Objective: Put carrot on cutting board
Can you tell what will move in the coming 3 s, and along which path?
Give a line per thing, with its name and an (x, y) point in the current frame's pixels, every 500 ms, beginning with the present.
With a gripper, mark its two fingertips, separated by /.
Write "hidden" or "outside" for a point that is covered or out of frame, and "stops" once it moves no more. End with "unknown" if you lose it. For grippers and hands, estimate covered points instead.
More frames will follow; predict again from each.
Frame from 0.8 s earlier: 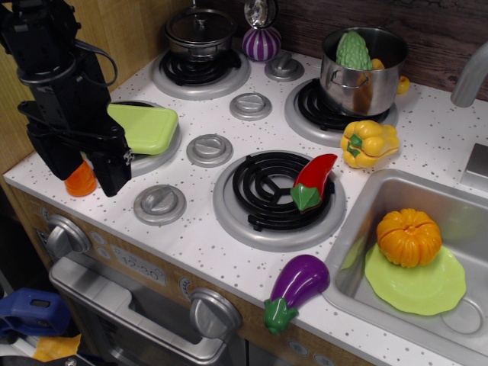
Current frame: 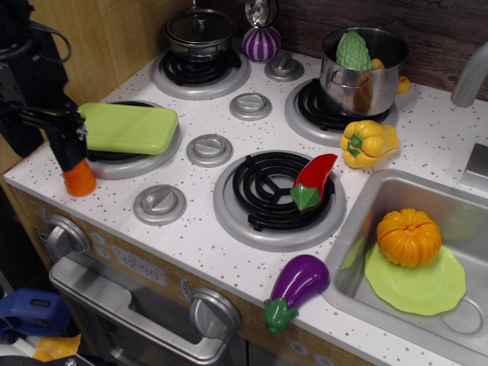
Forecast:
orange toy carrot: (77, 172) (77, 172) (77, 172) (77, 172) (77, 172) (69, 139) (65, 119)
black robot gripper: (30, 153)/(72, 166) (32, 147)/(70, 161) (47, 153)/(82, 167) (56, 165)/(84, 177) (62, 175)/(81, 183) (55, 140)/(73, 148) (50, 118)/(69, 127)

